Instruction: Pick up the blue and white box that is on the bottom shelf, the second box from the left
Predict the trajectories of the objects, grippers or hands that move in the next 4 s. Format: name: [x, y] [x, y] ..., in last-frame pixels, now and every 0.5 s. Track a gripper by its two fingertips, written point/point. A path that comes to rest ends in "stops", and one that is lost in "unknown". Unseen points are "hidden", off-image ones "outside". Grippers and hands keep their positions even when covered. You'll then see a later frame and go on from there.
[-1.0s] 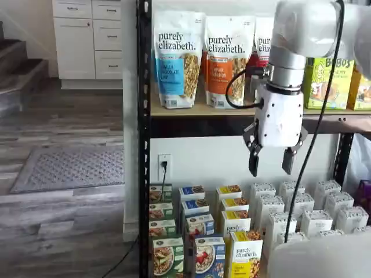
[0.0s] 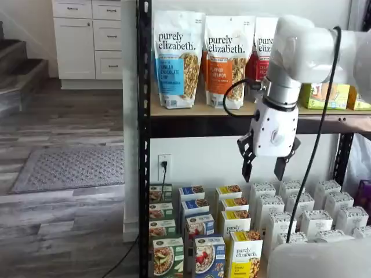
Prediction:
white gripper with black fingers: [247, 182]/[279, 180] [239, 200]/[271, 197] [234, 221]/[264, 218] [227, 236]/[256, 234] [221, 246]/[249, 243] [216, 252]/[243, 249] [214, 254]/[241, 251] [214, 255]/[239, 252] [213, 254]/[237, 251]

